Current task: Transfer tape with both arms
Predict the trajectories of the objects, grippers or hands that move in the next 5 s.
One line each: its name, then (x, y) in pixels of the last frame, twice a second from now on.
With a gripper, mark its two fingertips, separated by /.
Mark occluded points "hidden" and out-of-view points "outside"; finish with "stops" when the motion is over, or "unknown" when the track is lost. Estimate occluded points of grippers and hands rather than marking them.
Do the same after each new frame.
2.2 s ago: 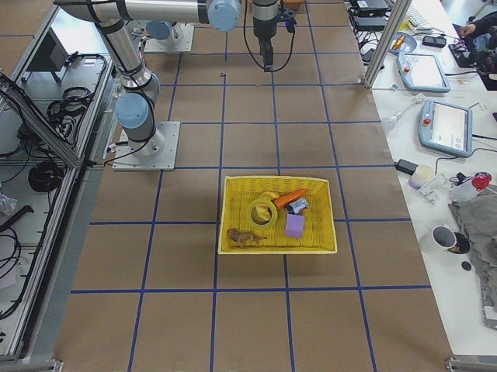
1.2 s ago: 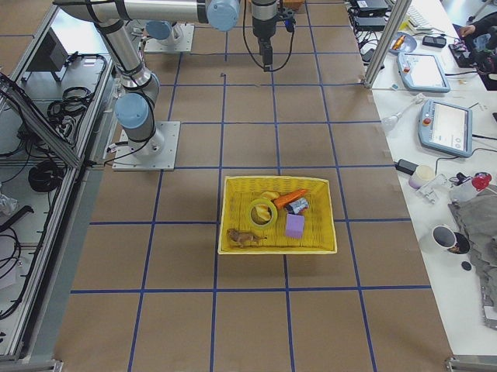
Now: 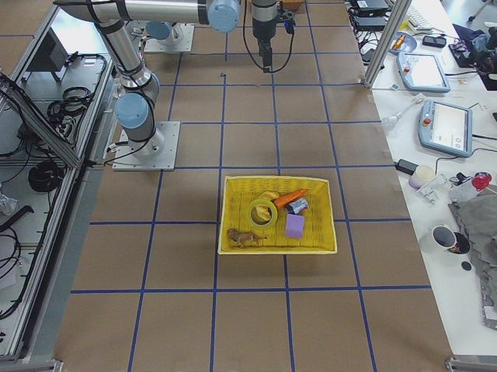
robot's right gripper: (263, 57)/(266, 72) (263, 57)/(267, 72) (263, 57)/(267, 72) (263, 58)/(267, 73) (270, 74)/(271, 91) (268, 108)/(272, 128) (261, 157)/(266, 181) (260, 180)/(263, 204) (260, 190)/(261, 214) (258, 193)/(258, 213) (254, 202)/(254, 208)

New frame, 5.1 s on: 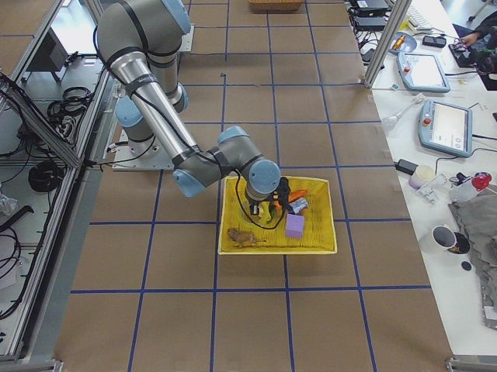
yellow tape roll: (261, 212) (266, 190) (270, 166) (275, 121) (278, 81) (274, 81) stops
robot's left gripper: outside outside outside outside outside outside outside outside (272, 16)/(274, 26) (272, 53)/(273, 63) (274, 66)/(275, 76)
robot's right gripper: (253, 199)/(253, 205) (264, 166)/(264, 171) (282, 105)/(282, 109) (283, 79)/(282, 82) (280, 74)/(279, 77) (277, 72)/(275, 75) (282, 62)/(278, 72) (291, 59)/(288, 73) (290, 65)/(289, 80) stops

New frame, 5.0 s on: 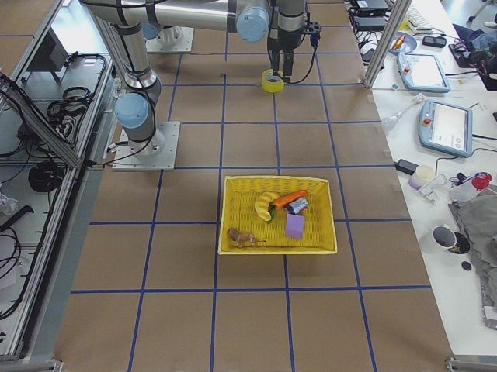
yellow tape roll: (273, 81) (278, 66) (284, 52) (289, 41) hidden hidden hidden hidden hidden hidden hidden
robot's left gripper: (274, 66)/(275, 76) (273, 73)/(274, 80) (277, 68)/(277, 71) (289, 29)/(289, 31) outside outside outside outside outside outside outside
robot's right gripper: (287, 66)/(287, 81) (279, 58)/(279, 73) (274, 54)/(275, 69) (267, 54)/(269, 69) (266, 55)/(269, 69) (265, 56)/(269, 70) (265, 58)/(269, 71) (265, 59)/(269, 72) (265, 59)/(269, 72) (265, 58)/(269, 71) (266, 55)/(269, 69)

